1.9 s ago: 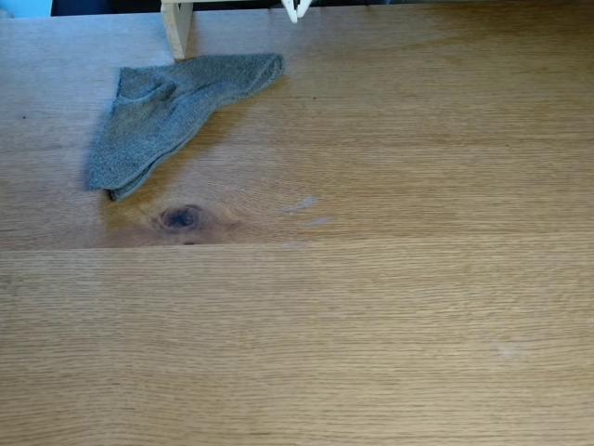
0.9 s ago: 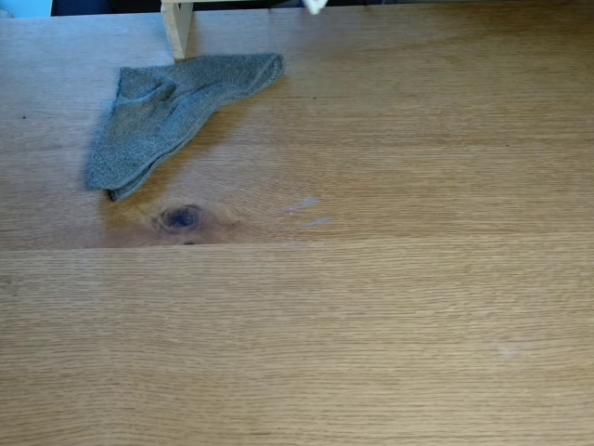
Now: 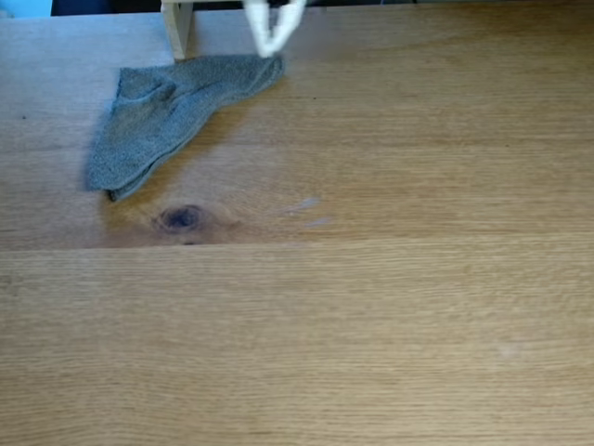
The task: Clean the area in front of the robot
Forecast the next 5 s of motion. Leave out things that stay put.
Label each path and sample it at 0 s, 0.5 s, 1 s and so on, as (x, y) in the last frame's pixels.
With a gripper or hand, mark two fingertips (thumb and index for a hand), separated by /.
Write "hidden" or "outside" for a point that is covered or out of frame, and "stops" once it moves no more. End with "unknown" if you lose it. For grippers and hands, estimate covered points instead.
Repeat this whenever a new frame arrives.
gray sock: (165, 113) (165, 113) (165, 113) (150, 114) (147, 113) (102, 86) (212, 118) (322, 150) (331, 220) (246, 214) (327, 170)
white robot gripper: (265, 57)/(276, 51) (112, 68)/(148, 88) (135, 88)/(201, 103) (137, 98)/(167, 112) (141, 96)/(156, 107) (98, 48)/(115, 66) (198, 84)/(218, 92) (298, 120)/(320, 118) (312, 194)/(335, 192) (232, 200)/(252, 197) (310, 151)/(331, 147)
human hand: outside outside (482, 11)/(488, 33) (517, 40)/(509, 43) (536, 5)/(529, 23) outside outside outside outside outside outside

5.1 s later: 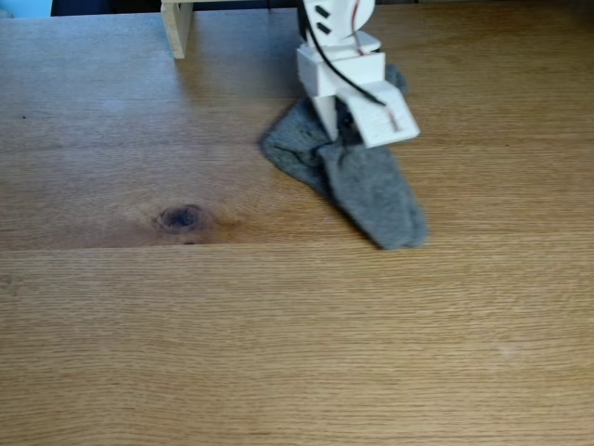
gray sock: (352, 161) (351, 213) (266, 251) (315, 155) (387, 164) (298, 261) (250, 206) (243, 141) (179, 134) (116, 126) (103, 125)
white robot gripper: (334, 140)/(355, 136) (333, 193)/(354, 187) (251, 230)/(273, 224) (306, 145)/(328, 140) (372, 151)/(391, 143) (286, 242)/(308, 244) (226, 192)/(247, 194) (223, 127)/(248, 130) (170, 109)/(208, 117) (116, 91)/(168, 104) (153, 74)/(194, 82)

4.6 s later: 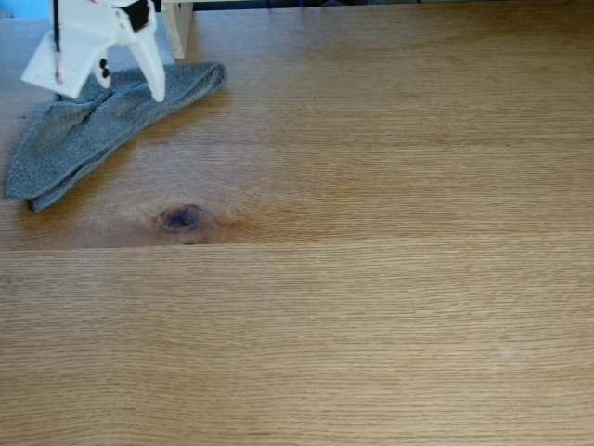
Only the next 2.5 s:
white robot gripper: (106, 87)/(160, 101) (164, 70)/(202, 78) (223, 53)/(245, 54) (281, 36)/(288, 31) (287, 29)/(293, 24) (291, 25)/(296, 19)

